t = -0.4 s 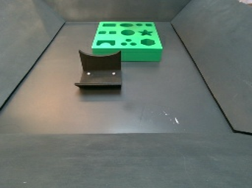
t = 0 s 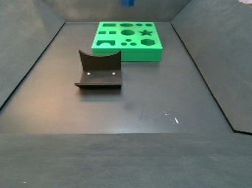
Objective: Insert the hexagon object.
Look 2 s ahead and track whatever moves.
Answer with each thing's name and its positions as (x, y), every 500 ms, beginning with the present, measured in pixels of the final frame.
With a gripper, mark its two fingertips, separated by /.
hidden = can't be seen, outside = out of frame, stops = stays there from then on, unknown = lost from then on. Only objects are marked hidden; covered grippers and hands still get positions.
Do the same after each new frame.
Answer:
blue hexagonal peg: (127, 2) (132, 13) (145, 17) (155, 21) (150, 21)
robot gripper: outside outside outside (147, 5)/(167, 8) (142, 8)/(161, 11)

